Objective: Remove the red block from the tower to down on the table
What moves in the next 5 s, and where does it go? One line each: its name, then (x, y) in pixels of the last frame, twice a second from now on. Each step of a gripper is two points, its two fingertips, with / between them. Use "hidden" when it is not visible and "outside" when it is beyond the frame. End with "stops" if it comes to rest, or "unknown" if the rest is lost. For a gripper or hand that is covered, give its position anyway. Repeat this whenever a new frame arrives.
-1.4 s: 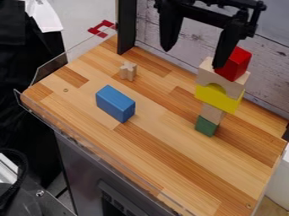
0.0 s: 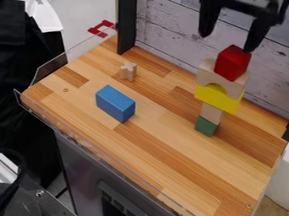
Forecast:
red cube block: (233, 63) (233, 63) (231, 62) (229, 59) (233, 45) (220, 52) (191, 83) (167, 110) (160, 118) (153, 126) (144, 129)
black robot gripper: (204, 36)/(248, 51) (202, 41)/(245, 56) (201, 57)/(242, 73) (206, 60)/(240, 73) (214, 49)/(244, 61) (201, 56)/(232, 69) (172, 90)/(202, 102) (147, 118)/(177, 130) (141, 125)/(169, 137) (134, 133)/(161, 145) (125, 136)/(151, 147)

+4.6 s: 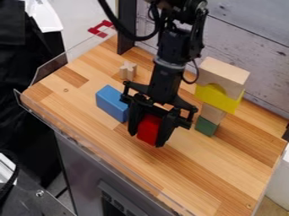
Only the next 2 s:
red cube block: (151, 128) (144, 132) (143, 144) (141, 146) (141, 147)
black robot gripper: (133, 134)/(159, 146) (125, 137)/(152, 148) (126, 142)/(155, 155) (126, 110)/(163, 125) (132, 43)/(175, 58)

